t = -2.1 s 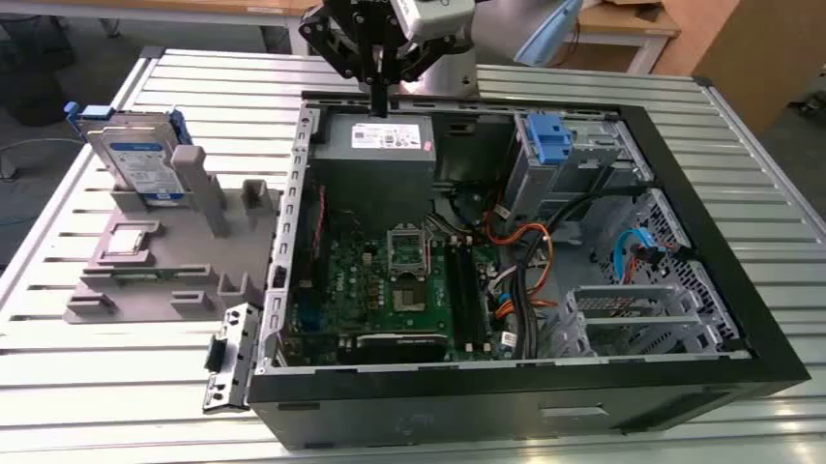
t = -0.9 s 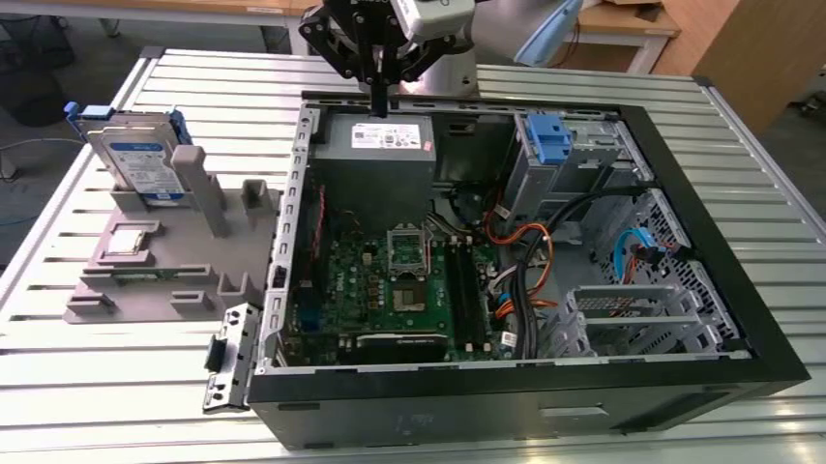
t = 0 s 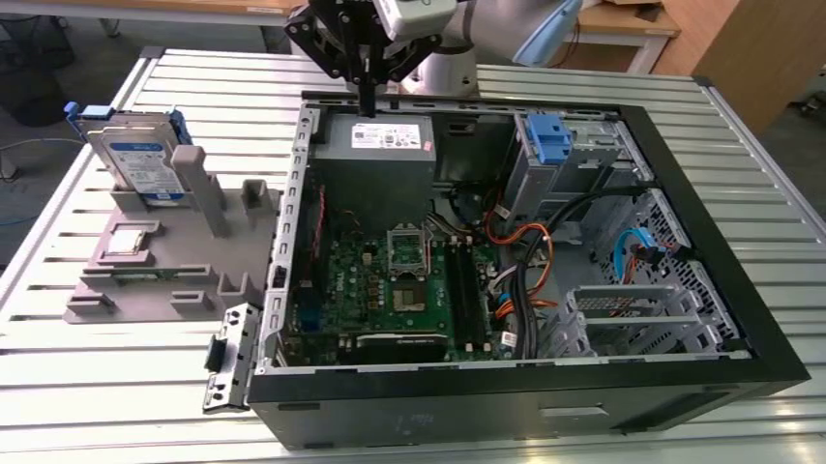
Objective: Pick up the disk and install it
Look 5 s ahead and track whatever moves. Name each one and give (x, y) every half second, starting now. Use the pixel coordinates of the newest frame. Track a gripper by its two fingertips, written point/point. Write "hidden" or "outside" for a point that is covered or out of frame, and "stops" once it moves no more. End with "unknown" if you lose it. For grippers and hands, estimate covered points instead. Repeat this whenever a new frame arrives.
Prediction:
gripper: (369, 116)/(369, 116) (367, 116)/(366, 116) (367, 116)/(366, 116) (365, 116)/(365, 116) (360, 117)/(360, 117) (360, 117)/(359, 117) (358, 117)/(357, 117) (357, 117)/(357, 117) (357, 117)/(357, 117) (354, 117)/(353, 117) (343, 116)/(343, 116)

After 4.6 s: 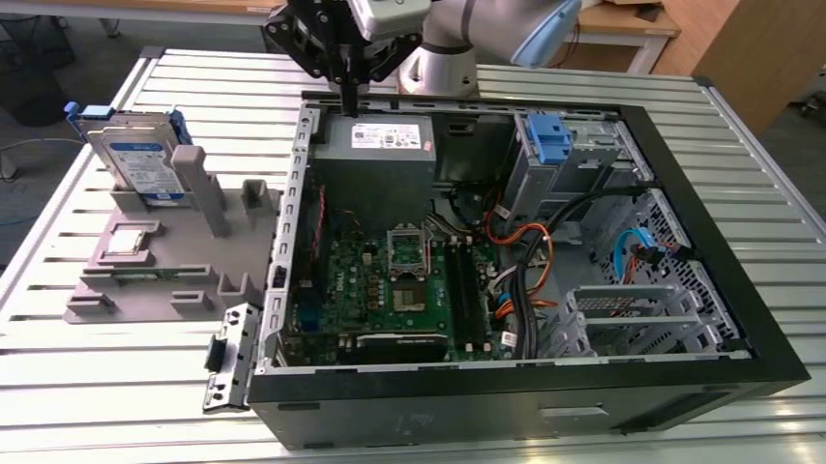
gripper: (352, 116)/(352, 116) (340, 116)/(340, 116) (326, 116)/(326, 116) (311, 117)/(310, 116) (303, 116)/(303, 116) (302, 116)/(302, 116) (302, 116)/(301, 116) (300, 116)/(300, 116) (290, 117)/(290, 117) (280, 117)/(280, 117) (279, 117)/(279, 117)

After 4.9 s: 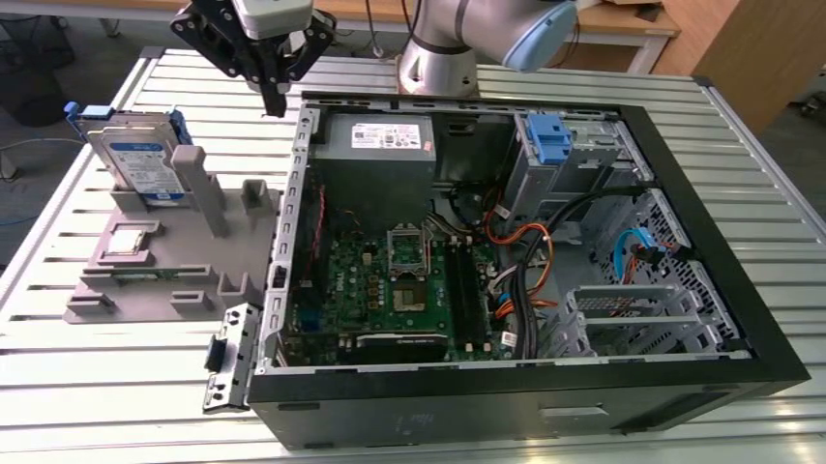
gripper: (279, 117)/(279, 117) (278, 117)/(278, 117) (276, 116)/(276, 116) (275, 116)/(275, 116) (271, 116)/(271, 116) (266, 116)/(265, 116) (260, 116)/(260, 116) (252, 116)/(252, 116) (245, 116)/(245, 116) (238, 116)/(238, 116) (234, 116)/(233, 116)

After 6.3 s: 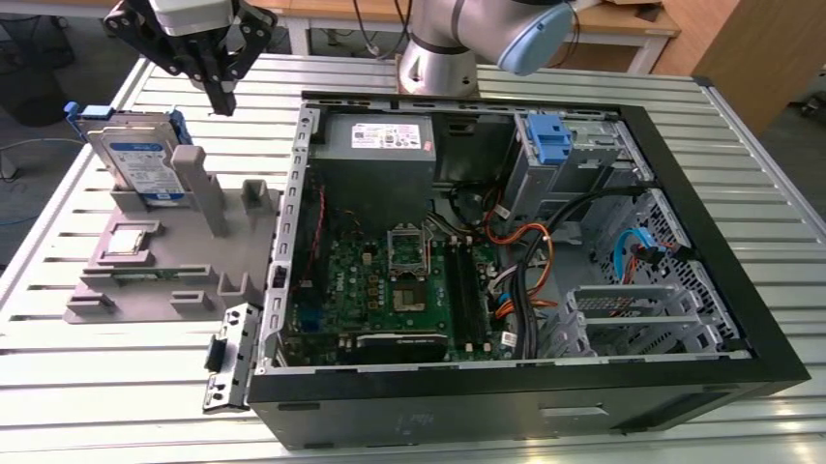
gripper: (228, 116)/(227, 116) (227, 116)/(227, 116) (224, 116)/(223, 116) (215, 116)/(215, 116) (212, 116)/(212, 116) (211, 116)/(210, 116) (211, 116)/(210, 116) (206, 116)/(206, 116) (199, 116)/(199, 116) (192, 116)/(192, 116) (188, 116)/(187, 116)

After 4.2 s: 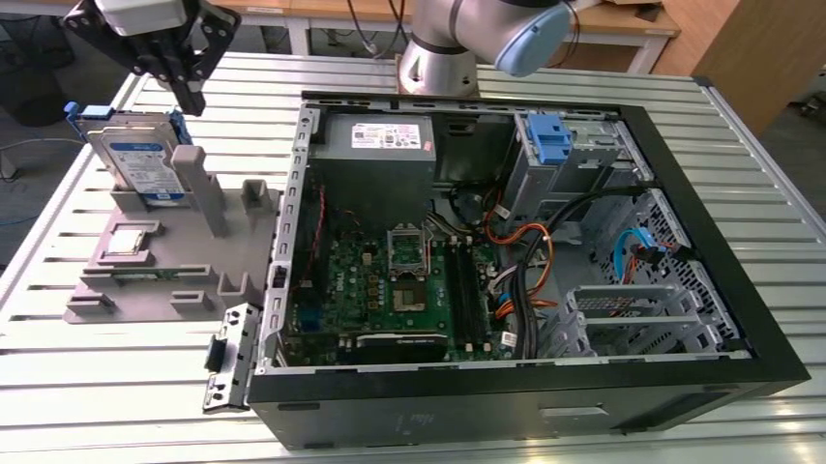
gripper: (196, 116)/(196, 116) (191, 116)/(190, 116) (186, 116)/(185, 116) (181, 116)/(181, 116) (178, 116)/(178, 116) (177, 116)/(177, 116) (177, 116)/(176, 116) (177, 116)/(176, 116) (171, 116)/(171, 116) (163, 116)/(163, 116) (156, 117)/(156, 117)

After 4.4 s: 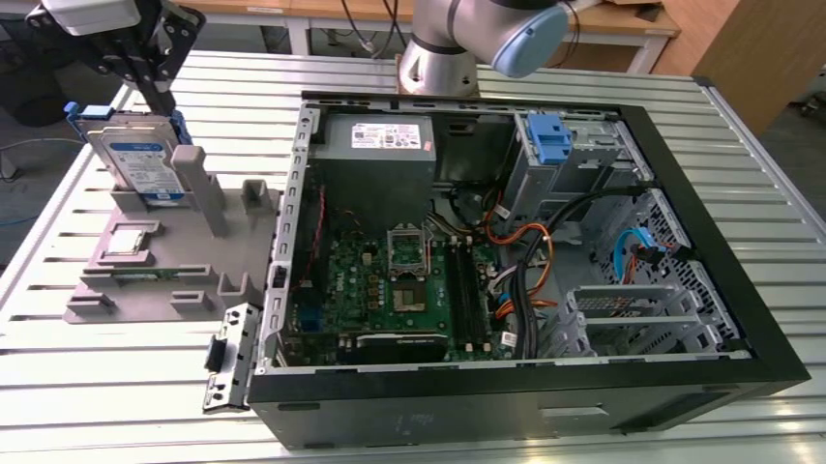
gripper: (165, 116)/(165, 116) (157, 117)/(156, 116) (155, 117)/(155, 117) (155, 117)/(155, 117) (154, 117)/(154, 117) (145, 118)/(145, 117) (134, 118)/(134, 118) stops

